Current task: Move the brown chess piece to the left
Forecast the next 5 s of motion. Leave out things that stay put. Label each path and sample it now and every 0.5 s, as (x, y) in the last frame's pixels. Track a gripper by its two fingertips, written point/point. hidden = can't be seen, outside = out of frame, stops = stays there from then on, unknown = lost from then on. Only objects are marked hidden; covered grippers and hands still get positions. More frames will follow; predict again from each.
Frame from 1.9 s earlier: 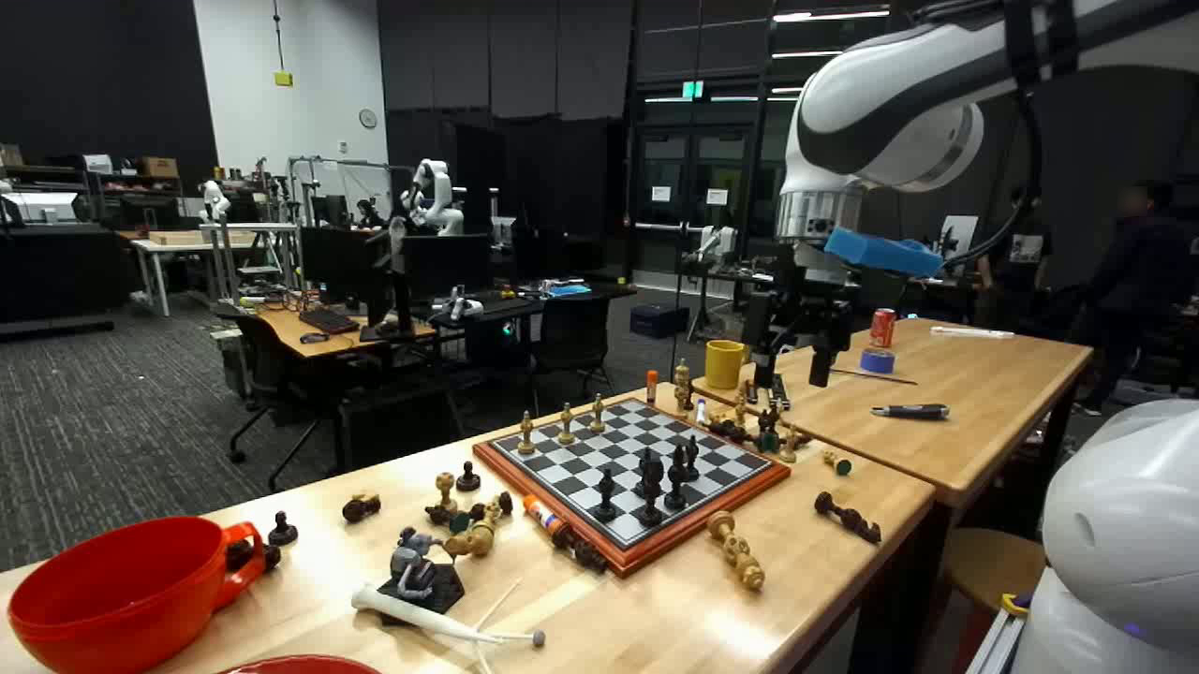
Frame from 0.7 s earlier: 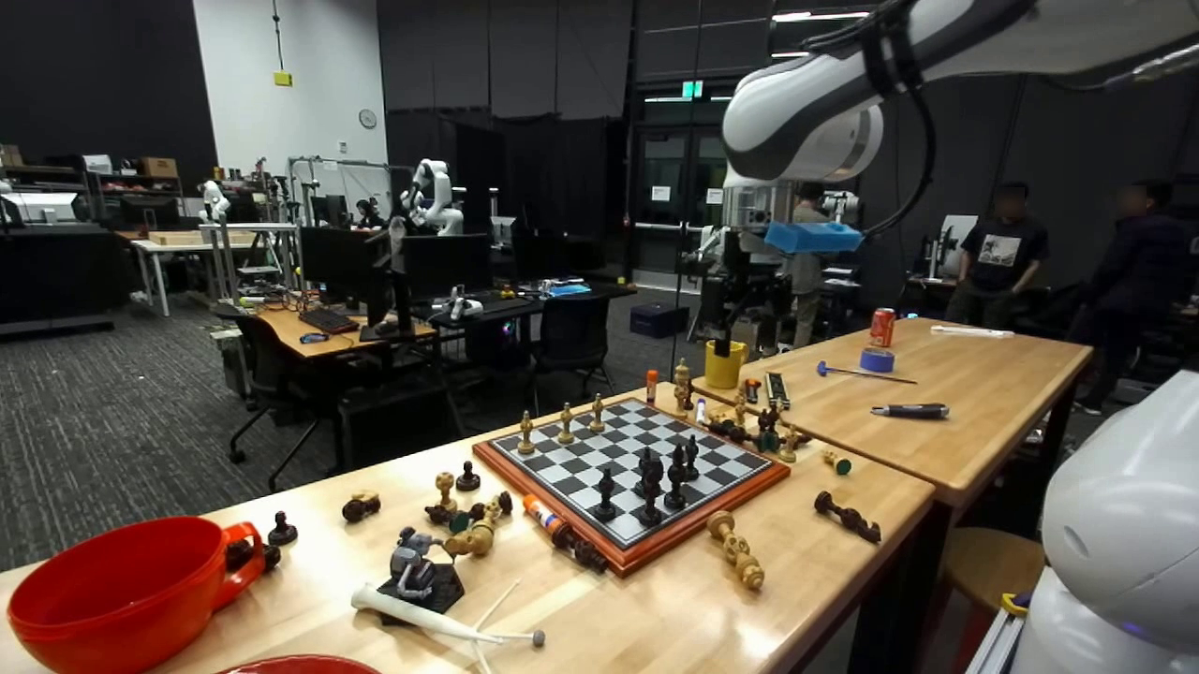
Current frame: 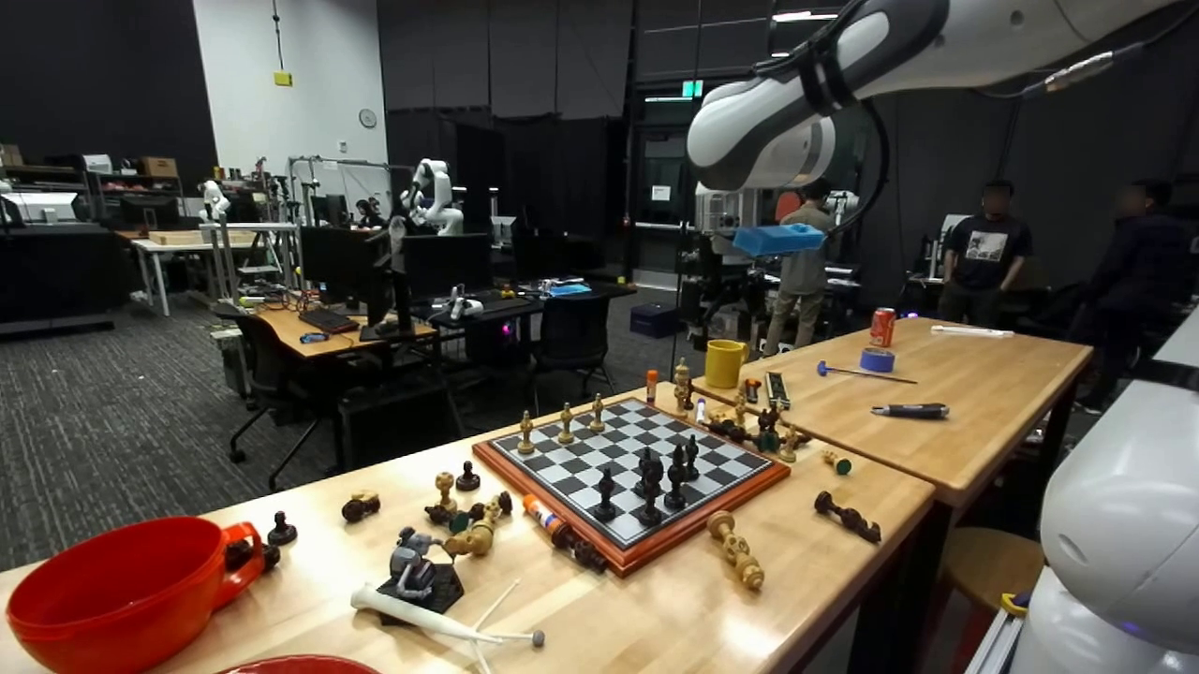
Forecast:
gripper: (741, 345)/(701, 355) (742, 340)/(705, 350) (726, 341)/(691, 347) (716, 346)/(682, 352) (712, 345)/(678, 351) (710, 345)/(676, 351) (708, 352)/(675, 358) (709, 365)/(676, 371) (702, 370)/(672, 375) (693, 375)/(680, 377) (689, 368)/(678, 370)

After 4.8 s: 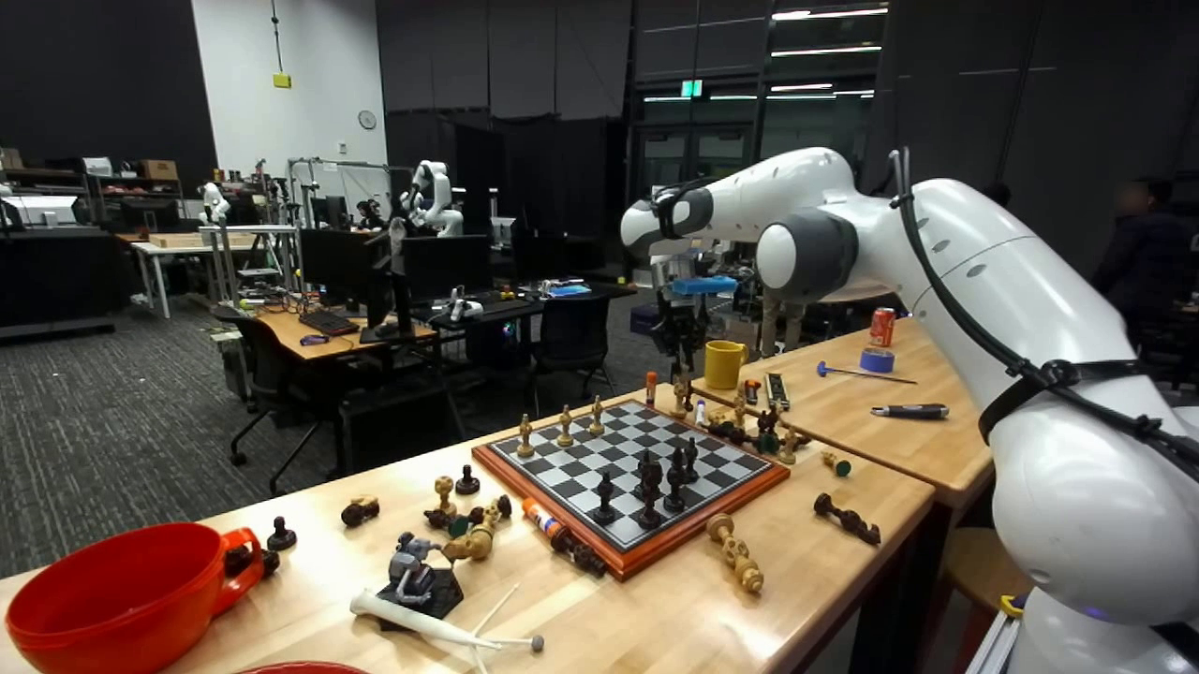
tall light brown chess piece: (682, 384) (675, 352) (665, 332) (651, 328) (637, 325) (623, 321) (610, 319) (601, 324) (592, 330) (586, 346) (586, 366)
gripper: (690, 373)/(680, 374) (687, 347)/(677, 349) (675, 302)/(666, 304) (674, 302)/(666, 304) (653, 305)/(645, 307) (629, 299)/(621, 303) (622, 298)/(614, 302) (616, 298)/(609, 302) (603, 304)/(597, 309) (593, 321)/(588, 326) (594, 342)/(589, 346)

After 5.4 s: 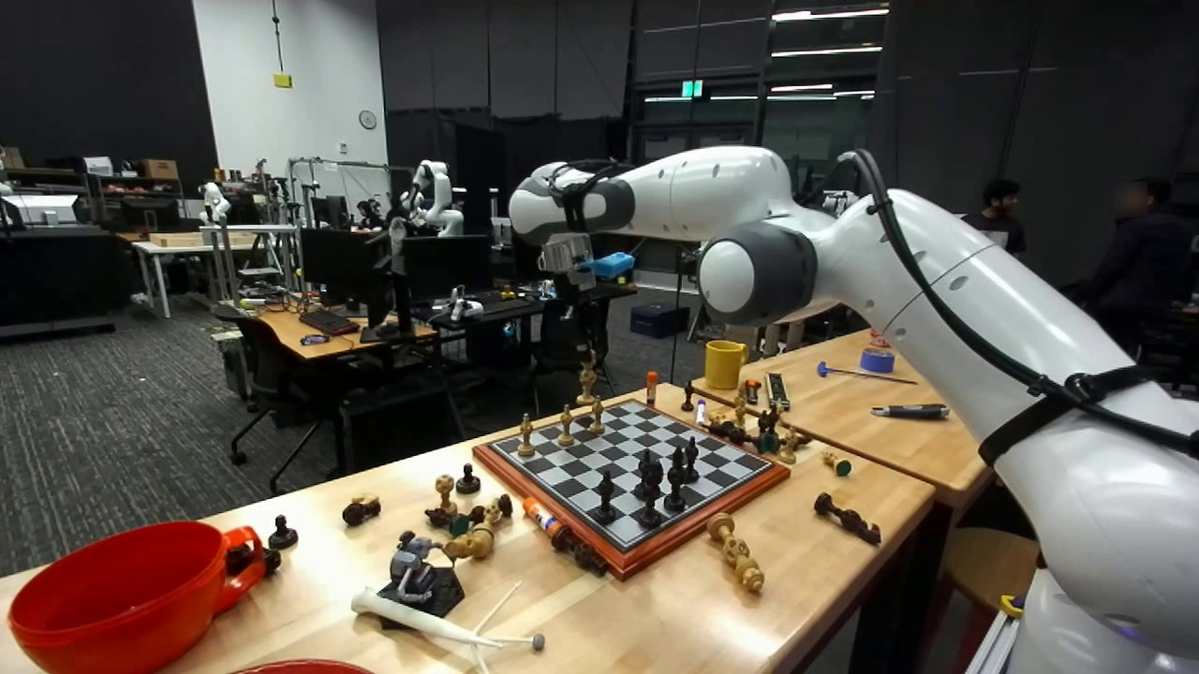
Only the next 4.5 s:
gripper: (594, 356)/(589, 360) (595, 361)/(590, 365) (593, 362)/(588, 366) (592, 360)/(587, 365) (594, 368)/(590, 373) (595, 371)/(591, 376) (594, 372)/(590, 376) (597, 372)/(588, 380) (595, 354)/(581, 366) (599, 307)/(577, 315)

